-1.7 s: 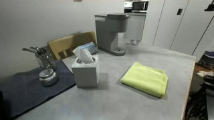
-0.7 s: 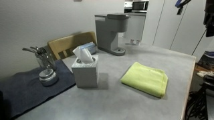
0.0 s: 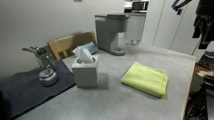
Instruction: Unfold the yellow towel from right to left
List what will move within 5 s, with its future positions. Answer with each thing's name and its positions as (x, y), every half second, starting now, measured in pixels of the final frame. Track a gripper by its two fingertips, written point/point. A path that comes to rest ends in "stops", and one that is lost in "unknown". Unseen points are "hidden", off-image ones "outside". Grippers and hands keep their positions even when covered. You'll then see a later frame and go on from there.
gripper: (194, 37)/(201, 48) (193, 34)/(200, 43) (191, 35)/(198, 43) (186, 30)/(189, 38) (174, 42)/(179, 48) (169, 46)/(175, 52) (172, 51)/(177, 57) (171, 53)/(175, 59) (167, 54)/(172, 61) (162, 58)/(163, 65) (158, 63)/(158, 67)

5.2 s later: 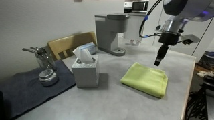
yellow towel: (146, 79) (146, 79) (146, 79) (146, 79) (146, 79) (146, 79) (146, 79) (144, 77) (143, 77) (142, 80) (139, 85)
gripper: (157, 62)/(157, 66) (156, 64)/(156, 66) (156, 68)/(155, 70) (155, 70)/(154, 71) (154, 71)/(154, 72) (154, 72)/(154, 73) (154, 72)/(154, 72) (151, 67)/(151, 67) (148, 65)/(149, 65) (146, 76)/(146, 77) (135, 90)/(135, 91)

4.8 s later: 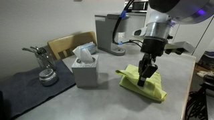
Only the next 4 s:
yellow towel: (141, 83) (134, 88) (127, 93) (121, 97) hidden hidden hidden hidden (127, 102)
gripper: (140, 85)/(140, 86) (120, 100)/(120, 100) (95, 104)/(94, 109) (74, 112)/outside (73, 100)/outside (76, 95)/outside (76, 95)/outside (83, 88)/(69, 110) (91, 78)/(79, 97)

